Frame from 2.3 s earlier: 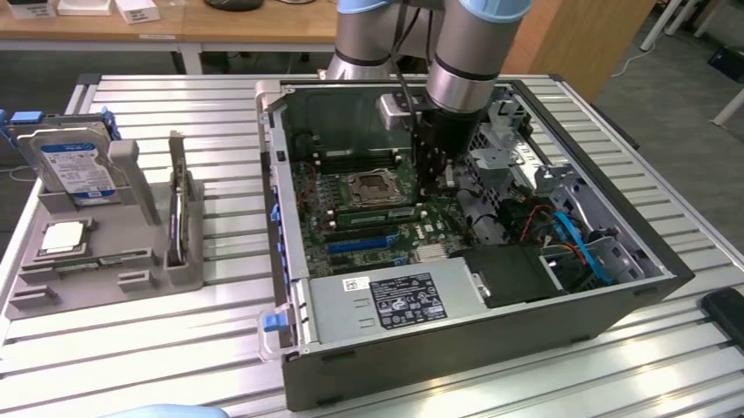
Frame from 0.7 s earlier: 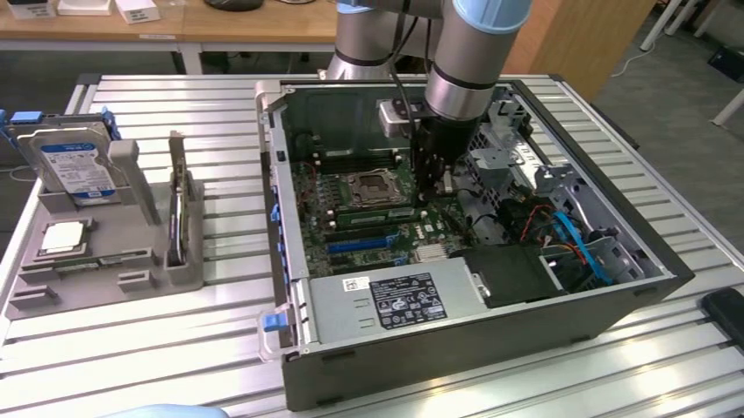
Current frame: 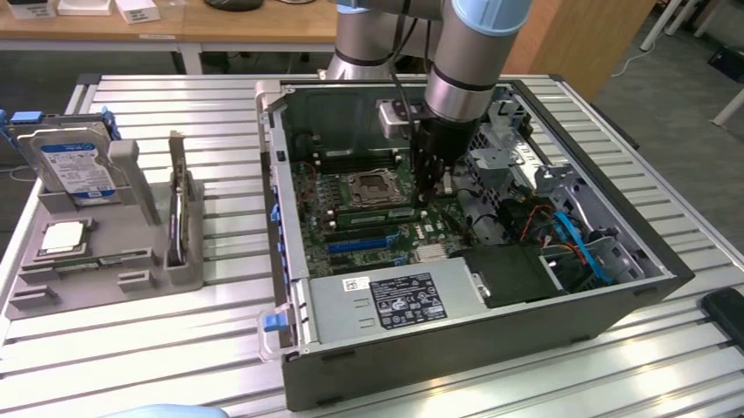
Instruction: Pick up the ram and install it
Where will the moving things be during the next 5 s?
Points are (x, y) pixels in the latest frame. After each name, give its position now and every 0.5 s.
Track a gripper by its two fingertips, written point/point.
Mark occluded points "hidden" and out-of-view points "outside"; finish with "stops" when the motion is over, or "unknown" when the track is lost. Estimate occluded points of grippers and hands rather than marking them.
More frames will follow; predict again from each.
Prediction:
gripper: (414, 206)/(414, 206) (414, 208)/(414, 208) (414, 208)/(414, 208) (413, 207)/(413, 207) (412, 206)/(412, 206) (412, 206)/(412, 206) (412, 205)/(412, 205) (410, 204)/(410, 204) (404, 205)/(404, 205) (399, 205)/(399, 205) (393, 206)/(393, 206)

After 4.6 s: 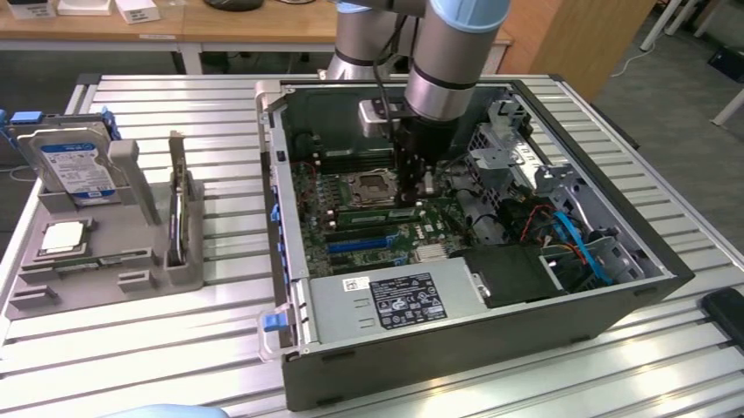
gripper: (398, 205)/(398, 205) (392, 206)/(392, 206) (386, 206)/(386, 206) (381, 207)/(381, 207) (375, 207)/(375, 208) (369, 208)/(369, 208) stops

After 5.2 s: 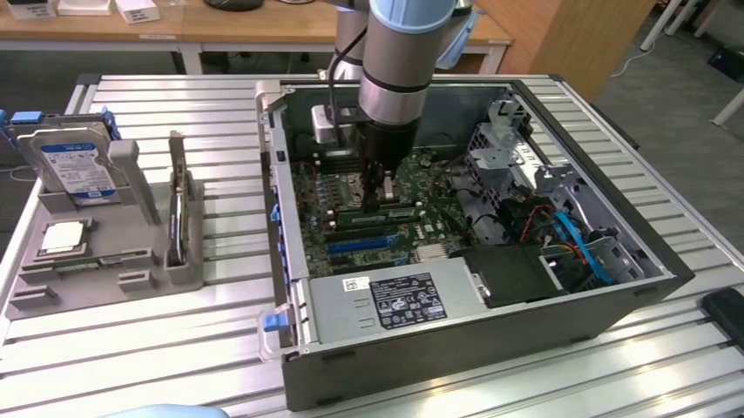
gripper: (366, 210)/(366, 210) (366, 210)/(366, 210) (366, 210)/(366, 211) (365, 211)/(366, 211) (365, 211)/(366, 211) (366, 211)/(366, 211) (365, 210)/(365, 210) (363, 209)/(363, 209) (358, 210)/(358, 210) (353, 211)/(353, 211) (349, 212)/(349, 212)

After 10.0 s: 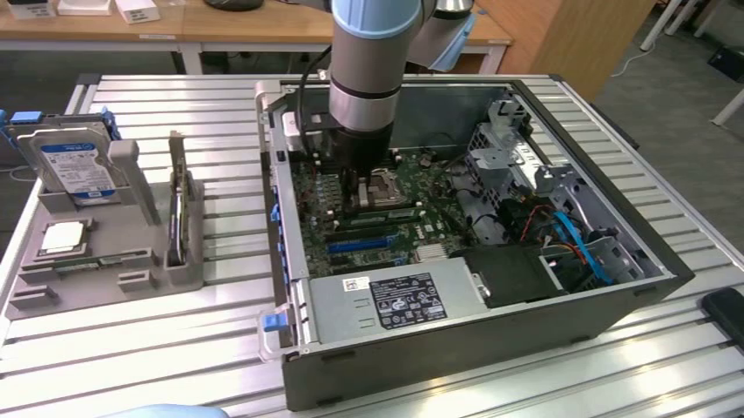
gripper: (346, 216)/(346, 216) (345, 214)/(345, 214) (345, 214)/(345, 214) (346, 212)/(346, 212) (348, 210)/(348, 210) (354, 208)/(354, 209) (360, 207)/(360, 207) (364, 204)/(364, 205) (367, 202)/(367, 202) stops

